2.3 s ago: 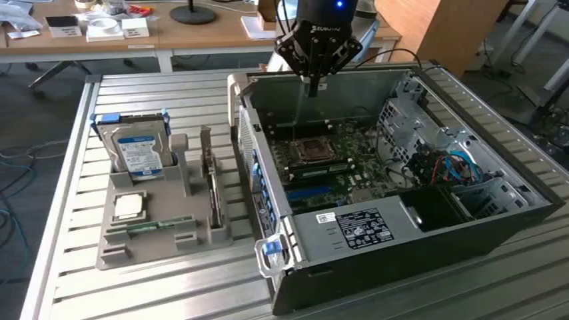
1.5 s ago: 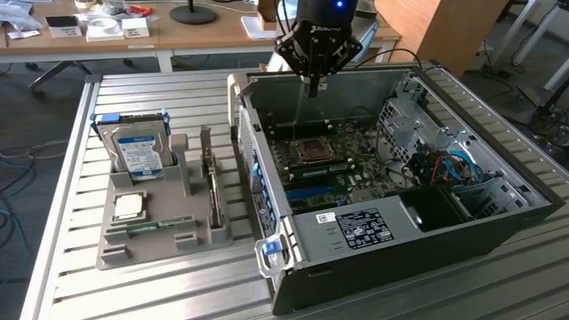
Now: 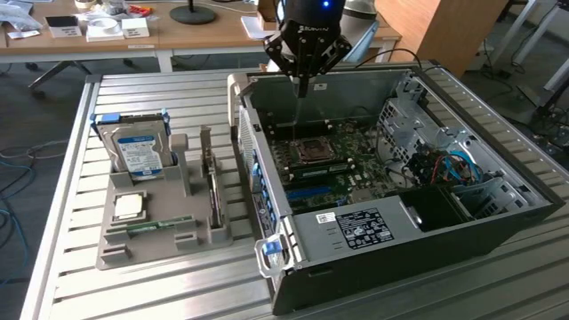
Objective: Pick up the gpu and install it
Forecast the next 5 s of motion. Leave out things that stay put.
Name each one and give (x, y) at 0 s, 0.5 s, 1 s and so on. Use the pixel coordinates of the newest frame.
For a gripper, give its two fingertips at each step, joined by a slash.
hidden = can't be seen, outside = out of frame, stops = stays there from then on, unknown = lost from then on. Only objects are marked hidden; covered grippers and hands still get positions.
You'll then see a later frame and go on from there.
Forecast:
gripper: (300, 91)/(300, 91) (296, 92)/(295, 92) (291, 92)/(291, 92) (287, 92)/(287, 92) (284, 93)/(283, 93) (280, 93)/(280, 93) (276, 93)/(275, 93) (271, 94)/(271, 94) (266, 94)/(266, 94) (261, 95)/(261, 95) (256, 95)/(256, 95)

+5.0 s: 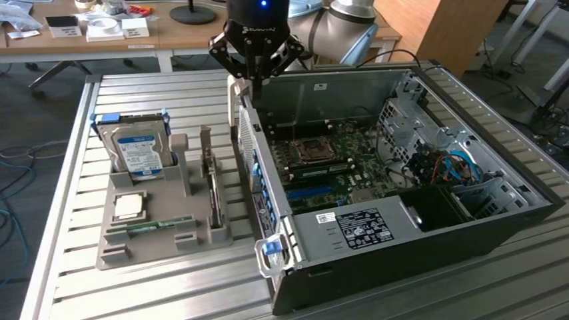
gripper: (256, 95)/(256, 95) (250, 96)/(250, 96) (247, 96)/(246, 96) (246, 96)/(245, 96) (246, 96)/(245, 96) (245, 96)/(245, 96) (241, 97)/(241, 97) (234, 97)/(234, 98) (217, 100)/(216, 100) (210, 101)/(210, 101) (206, 101)/(205, 101)

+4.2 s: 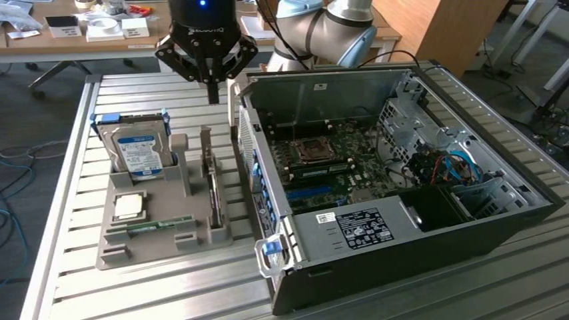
gripper: (214, 100)/(213, 100) (208, 101)/(208, 101) (205, 101)/(205, 101) (205, 101)/(205, 101) (205, 101)/(205, 101) (204, 103)/(204, 103) (201, 106)/(201, 106) (201, 113)/(201, 113) stops

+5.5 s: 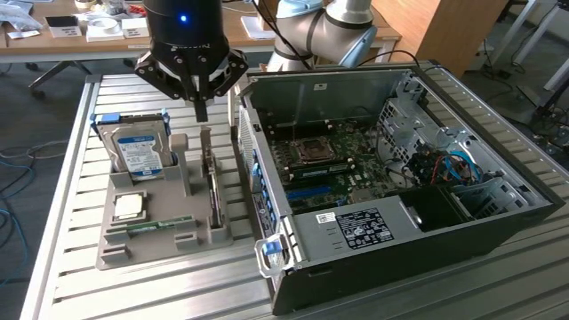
gripper: (202, 119)/(202, 119) (203, 121)/(203, 121) (203, 121)/(203, 121) (203, 122)/(203, 122) (203, 123)/(203, 123) (204, 126)/(203, 126) (204, 129)/(204, 129) stops

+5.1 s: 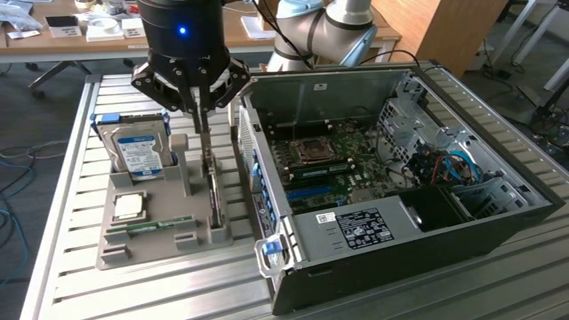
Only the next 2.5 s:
gripper: (203, 130)/(202, 130) (211, 130)/(194, 131) (217, 128)/(188, 131) (216, 129)/(188, 132) (216, 132)/(188, 134) (217, 136)/(189, 139)

